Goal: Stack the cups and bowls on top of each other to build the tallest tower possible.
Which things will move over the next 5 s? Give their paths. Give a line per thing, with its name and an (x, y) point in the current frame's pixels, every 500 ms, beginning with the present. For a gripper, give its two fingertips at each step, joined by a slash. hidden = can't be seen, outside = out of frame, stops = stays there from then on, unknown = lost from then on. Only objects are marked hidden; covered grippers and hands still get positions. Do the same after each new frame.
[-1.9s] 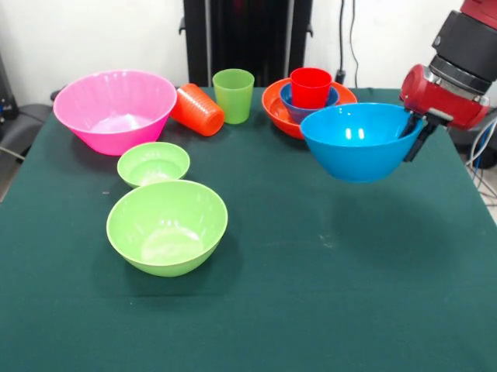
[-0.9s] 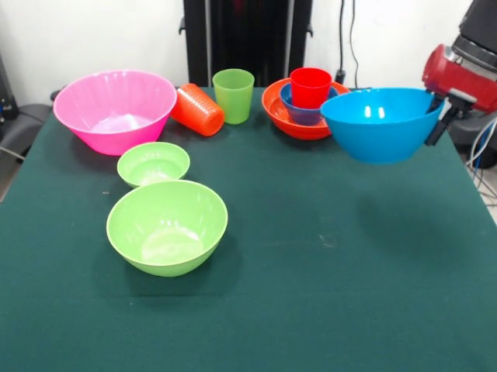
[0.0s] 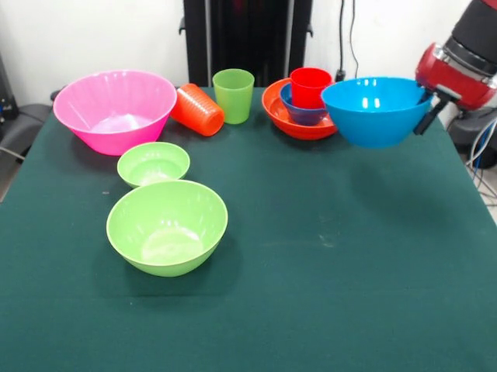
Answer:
large light blue bowl: (376, 112) (366, 106) (378, 99) (395, 94) (400, 98) (397, 110) (395, 116) (396, 122) (395, 123) (395, 123) (397, 127)
gripper: (415, 132)/(415, 132) (394, 126)/(394, 126) (403, 121)/(403, 121) (422, 114)/(422, 114) (421, 115)/(421, 115) (420, 130)/(420, 130) (416, 134)/(416, 134) (425, 140)/(408, 127) (425, 142)/(406, 127) (421, 141)/(403, 125) (432, 136)/(415, 118)

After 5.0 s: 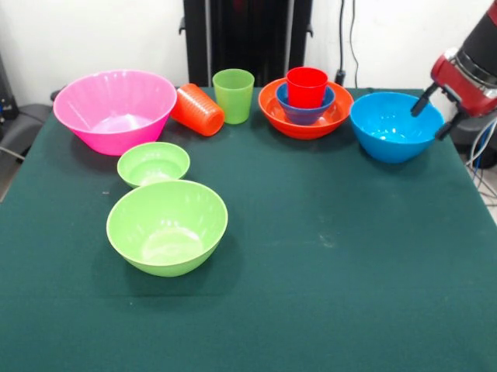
gripper: (432, 136)/(415, 118) (453, 142)/(434, 124) (436, 144)/(416, 125) (395, 156)/(375, 137) (336, 169)/(318, 150) (291, 171)/(276, 150) (299, 157)/(285, 136) (315, 137)/(302, 117) (322, 120)/(309, 101) (322, 115)/(310, 96) (323, 127)/(310, 110)

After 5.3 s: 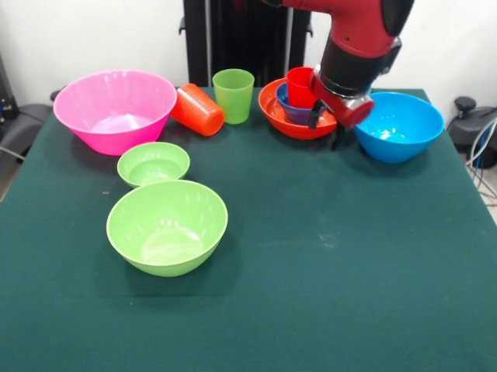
gripper: (328, 147)/(313, 131) (332, 164)/(316, 149) (331, 160)/(315, 145) (345, 128)/(329, 112) (349, 119)/(334, 102) (345, 121)/(330, 105) (339, 124)/(325, 107) (339, 131)/(324, 115) (342, 147)/(326, 131) (343, 151)/(327, 136) (340, 141)/(324, 126)

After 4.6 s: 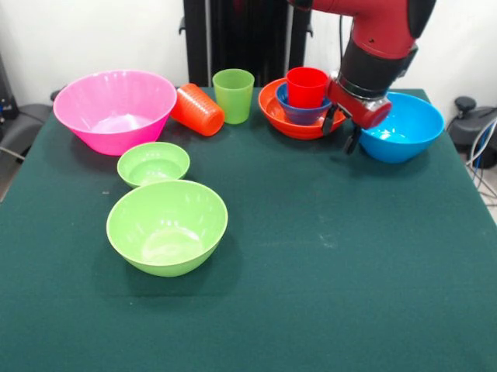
shallow orange bowl: (306, 109) (306, 109) (306, 109) (306, 109) (306, 109) (306, 109) (306, 109) (306, 109) (305, 108) (301, 104) (294, 101)
small dark blue bowl: (305, 102) (305, 102) (305, 102) (304, 101) (302, 100) (302, 100) (302, 100) (302, 100) (301, 99) (295, 97) (282, 97)
red cup: (307, 88) (307, 88) (307, 88) (305, 86) (303, 85) (303, 84) (303, 84) (303, 84) (302, 84) (293, 87) (278, 100)
gripper: (343, 151)/(327, 135) (340, 135)/(325, 119) (337, 132)/(323, 116) (328, 135)/(314, 119) (318, 137)/(305, 120) (313, 138)/(300, 121) (307, 139)/(295, 122) (305, 144)/(293, 127) (309, 149)/(296, 132) (310, 154)/(297, 138) (310, 159)/(297, 143)

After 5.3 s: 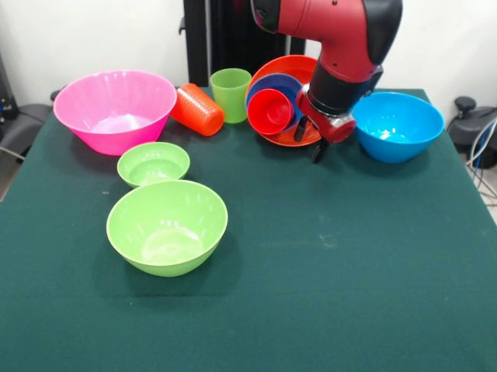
shallow orange bowl: (293, 101) (293, 101) (292, 101) (289, 103) (286, 108) (287, 108) (286, 107) (288, 105) (293, 103) (299, 99) (304, 96)
small dark blue bowl: (275, 102) (275, 102) (277, 102) (278, 105) (276, 107) (276, 108) (275, 107) (277, 104) (282, 102) (287, 97) (291, 95)
red cup: (270, 112) (270, 112) (274, 109) (278, 101) (273, 95) (278, 96) (277, 95) (278, 93) (283, 90) (288, 85) (293, 84)
green cup: (231, 95) (231, 95) (230, 95) (222, 90) (206, 79) (203, 81) (198, 82) stops
gripper: (312, 158)/(298, 143) (312, 158)/(299, 143) (314, 158)/(301, 143) (320, 150)/(306, 134) (325, 129)/(313, 111) (327, 126)/(315, 109) (332, 126)/(319, 109) (326, 117)/(326, 117) (331, 117)/(331, 117) (326, 122)/(326, 122) (322, 129)/(322, 129)

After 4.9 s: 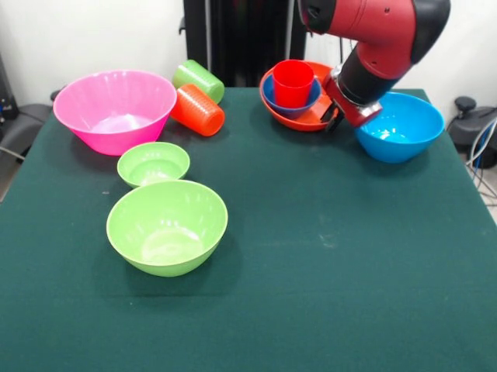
shallow orange bowl: (304, 95) (304, 96) (304, 97) (301, 102) (306, 101) (311, 100) (307, 124) (300, 137) (300, 140) (303, 144) (299, 149)
small dark blue bowl: (291, 95) (291, 95) (290, 96) (287, 99) (294, 98) (297, 97) (290, 122) (283, 134) (283, 137) (285, 139) (280, 142)
red cup: (293, 84) (292, 84) (291, 84) (287, 87) (290, 86) (294, 85) (287, 111) (280, 120) (280, 122) (283, 124) (279, 127)
gripper: (324, 127)/(324, 127) (318, 131)/(318, 131) (318, 129)/(318, 129) (323, 122)/(323, 122) (335, 113)/(335, 113) (343, 113)/(343, 113) (339, 137)/(339, 137) (323, 157)/(323, 157) (324, 160)/(324, 160) (331, 160)/(331, 160) (328, 164)/(328, 164)

